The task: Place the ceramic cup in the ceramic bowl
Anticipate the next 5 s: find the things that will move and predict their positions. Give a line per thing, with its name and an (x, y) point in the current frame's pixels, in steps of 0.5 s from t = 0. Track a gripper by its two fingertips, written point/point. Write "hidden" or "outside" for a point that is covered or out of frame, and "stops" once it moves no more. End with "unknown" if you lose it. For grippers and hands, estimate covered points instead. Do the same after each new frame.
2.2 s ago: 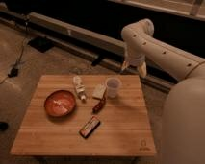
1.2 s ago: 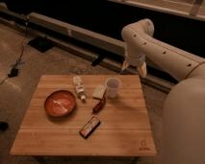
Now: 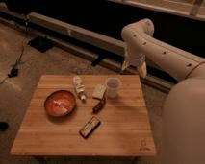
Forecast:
robot's right gripper: (141, 77)/(122, 70) (138, 79)/(119, 73) (135, 81)/(117, 76) (130, 83)/(112, 80) (128, 86)/(110, 83) (124, 88)/(110, 86) (118, 89)/(107, 88) (115, 86)/(113, 86) (99, 82)/(98, 83) (91, 82)/(89, 83) (95, 85)/(83, 88)

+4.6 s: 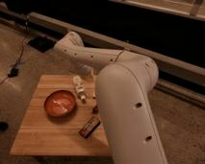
translucent white cup: hidden hidden (111, 90) (111, 90) (111, 90) (111, 90) (111, 90) (111, 91) (105, 91) (94, 89) (85, 88)
robot's right gripper: (92, 83)/(89, 84) (98, 84)/(83, 87) (113, 83)/(92, 82) (121, 87)/(101, 83) (122, 91)/(102, 85) (126, 95)/(107, 88) (125, 96)/(108, 91) (119, 95)/(113, 94) (109, 92)/(108, 91) (98, 87)/(96, 87) (90, 87)/(88, 87)

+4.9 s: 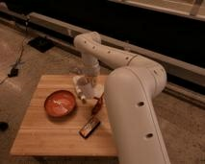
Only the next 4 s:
translucent white cup: (86, 88) (82, 90) (77, 92) (73, 95) (69, 97) (64, 99) (60, 102) (56, 104) (53, 105)
robot's right gripper: (91, 88)/(90, 88) (82, 88)/(81, 89) (75, 89)/(74, 89) (70, 92)/(68, 92) (64, 94)/(63, 94) (62, 96)/(61, 96) (60, 99)/(59, 99) (60, 101)/(59, 102) (64, 102)/(56, 105)

